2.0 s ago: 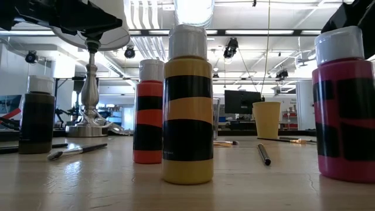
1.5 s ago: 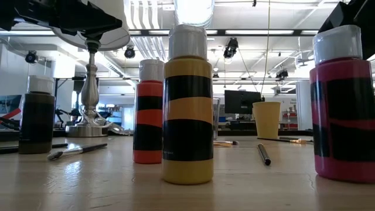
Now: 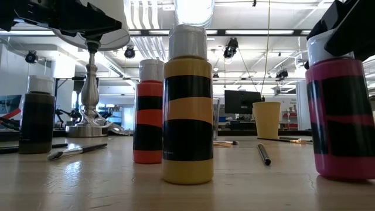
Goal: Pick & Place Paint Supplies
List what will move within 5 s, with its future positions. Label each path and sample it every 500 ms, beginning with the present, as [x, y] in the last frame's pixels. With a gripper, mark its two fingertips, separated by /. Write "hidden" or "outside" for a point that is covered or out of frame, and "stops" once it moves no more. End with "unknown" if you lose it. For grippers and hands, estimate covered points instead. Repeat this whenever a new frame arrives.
magenta paint bottle: [339, 105] [302, 80] [264, 54] [227, 45] [211, 40] hidden hidden hidden hidden hidden hidden
robot's right gripper: [330, 56]/[314, 68] [329, 35]/[312, 51] [272, 2]/[266, 10] [220, 27]/[221, 28] [195, 24]/[197, 26] [188, 49]/[190, 50] [193, 70]/[196, 71] [188, 83]/[192, 84] [192, 92]/[195, 93] [192, 104]/[196, 105] [192, 105]/[196, 106]

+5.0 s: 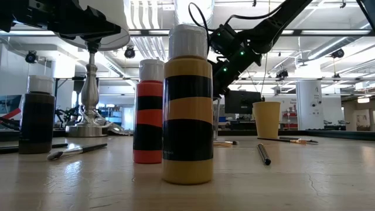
robot's left gripper: [119, 27]/[114, 25] [119, 27]/[114, 25] [119, 27]/[114, 25] [119, 28]/[114, 25] [119, 28]/[113, 26] [119, 29]/[113, 27] [118, 30]/[113, 28] [118, 31]/[113, 29] [122, 18]/[117, 13] [120, 3]/outside outside
robot's right gripper: [192, 105]/[196, 106] [192, 105]/[196, 106] [193, 106]/[196, 106] [196, 94]/[200, 95] [197, 78]/[200, 80] [219, 13]/[219, 14] outside outside outside outside outside

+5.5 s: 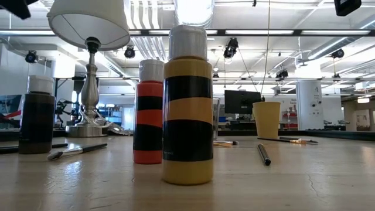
dark brown paint bottle: [37, 115] [37, 115] [37, 115] [37, 115] [38, 116] [43, 116] [45, 117] [49, 117] [50, 117] [79, 97] [116, 72]
robot's left gripper: [27, 15]/outside [17, 27]/outside [22, 47]/[7, 35] [35, 65]/[26, 59] [44, 70]/[39, 64] [47, 87]/[44, 84] [55, 90]/[54, 87] [58, 94]/[57, 93] [59, 94]/[57, 92] [63, 90]/[62, 88] [106, 45]/[109, 42]

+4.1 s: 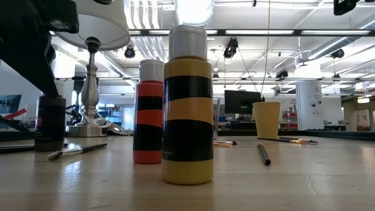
dark brown paint bottle: [50, 117] [87, 92] [123, 67] [145, 52] hidden hidden hidden hidden hidden hidden hidden
robot's left gripper: [60, 93]/[58, 92] [69, 84]/[69, 82] [114, 39]/[118, 36] [152, 39]/[157, 36] [162, 58]/[167, 56] [171, 82]/[177, 81] [181, 98]/[186, 98] [178, 102]/[184, 102] [177, 104]/[182, 104] [183, 106]/[188, 106] [181, 104]/[188, 104]

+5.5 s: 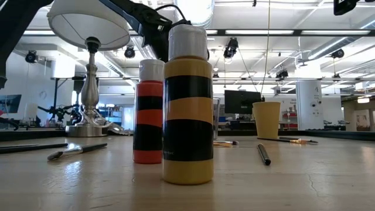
robot's left gripper: [184, 99]/[192, 99] [197, 83]/[202, 80] [206, 81]/[207, 80] [208, 95]/[208, 95] [209, 105]/[209, 105] [208, 105]/[208, 105] [206, 107]/[206, 107] [207, 118]/[207, 118] [207, 118]/[207, 118] [207, 112]/[208, 112] [206, 88]/[206, 88]

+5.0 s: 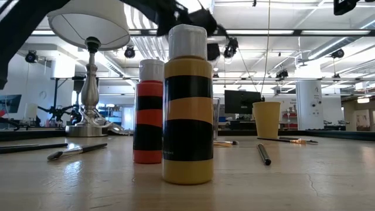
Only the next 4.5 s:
robot's left gripper: [205, 93]/[205, 93] [190, 5]/[191, 3] outside outside [132, 29]/[117, 13] [140, 58]/[129, 47] [151, 62]/[143, 50] [151, 72]/[142, 61] [155, 72]/[147, 60] [161, 87]/[154, 79]

